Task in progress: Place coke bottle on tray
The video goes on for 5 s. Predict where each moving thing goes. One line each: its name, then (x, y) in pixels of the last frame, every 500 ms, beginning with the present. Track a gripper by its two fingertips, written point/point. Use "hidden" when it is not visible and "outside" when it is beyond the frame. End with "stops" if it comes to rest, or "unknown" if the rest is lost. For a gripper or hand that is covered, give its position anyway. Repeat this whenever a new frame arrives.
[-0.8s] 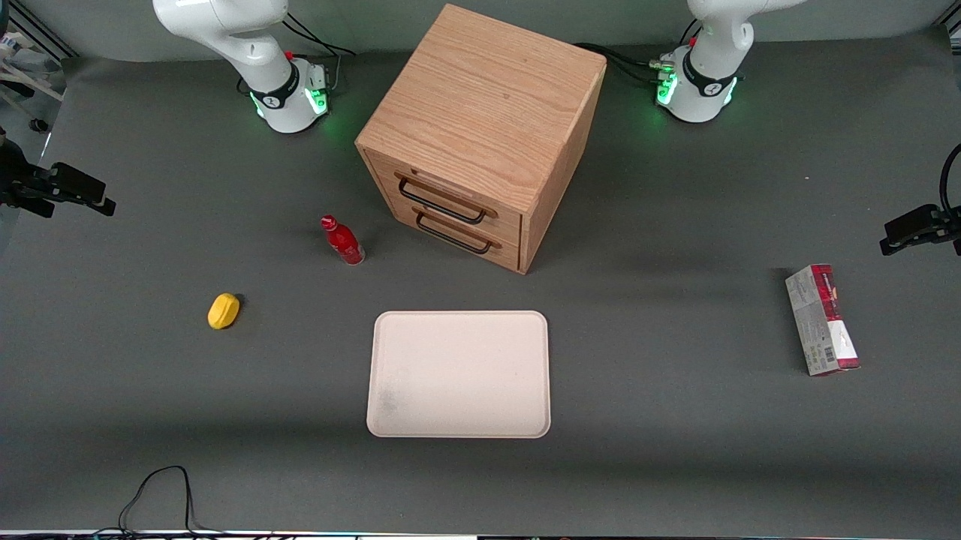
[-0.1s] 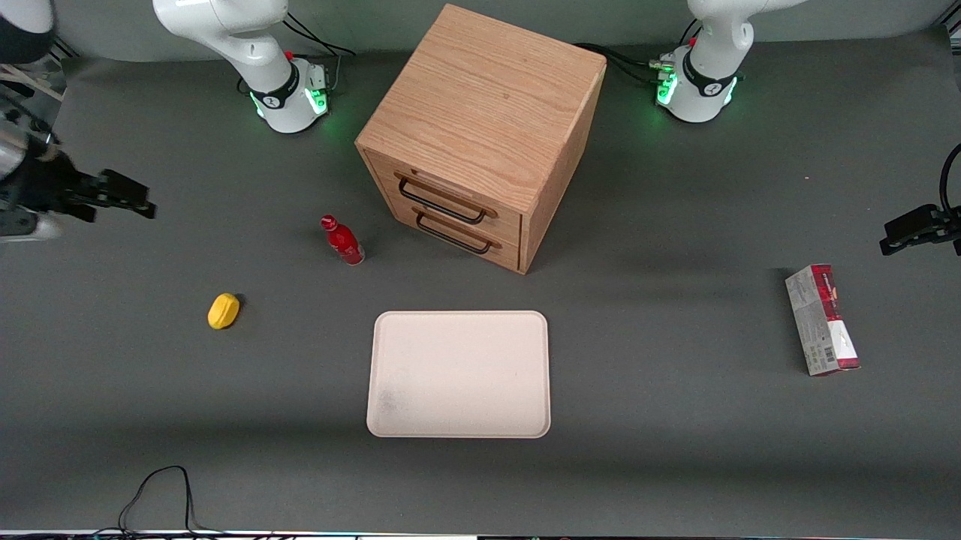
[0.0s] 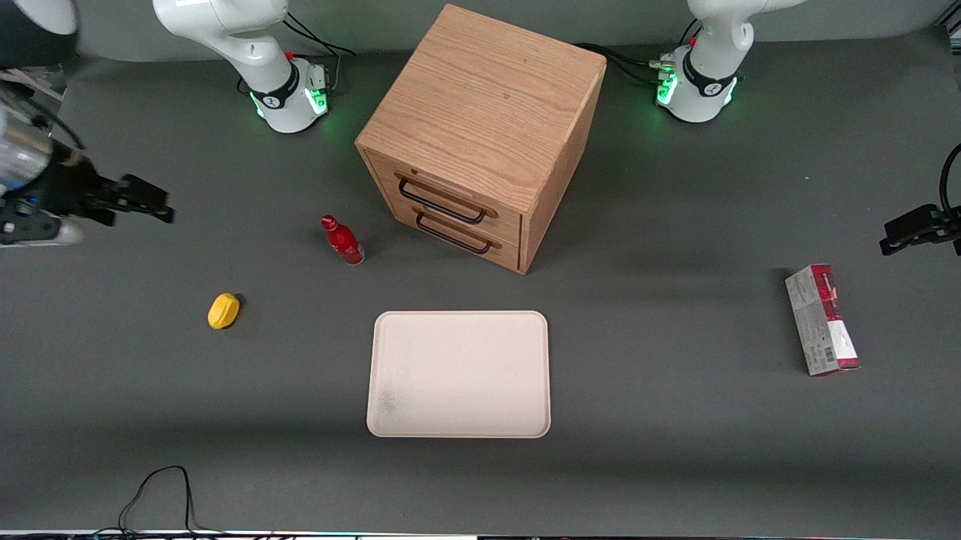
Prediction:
red coke bottle: (342, 240) (342, 240) (342, 240) (342, 240) (342, 240) (325, 254) (300, 274) (283, 303) (308, 384) (365, 397) (380, 396)
gripper: (119, 222)/(173, 219) (242, 241)/(292, 237) (293, 240)/(336, 238) (310, 236)/(350, 233) (316, 232)/(348, 231) (326, 233)/(341, 232) (302, 256)/(319, 256) (246, 283)/(266, 283) (279, 374)/(298, 374) (342, 392)/(360, 391) (360, 390)/(377, 389)

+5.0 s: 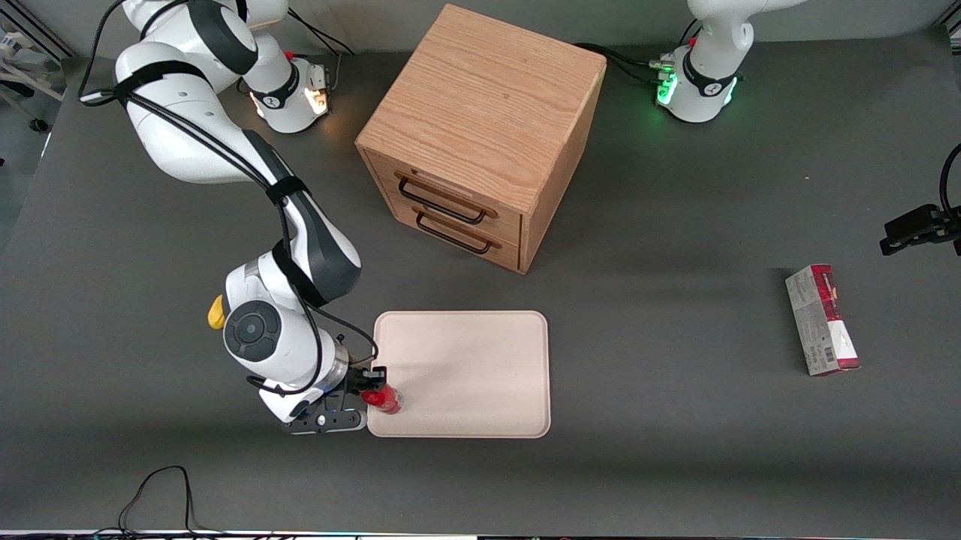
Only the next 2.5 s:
gripper: (360, 390)/(377, 389) (353, 397)/(389, 397) (332, 396)/(379, 393) (205, 345)/(259, 336) (81, 234)/(136, 228) (106, 220)/(162, 216)

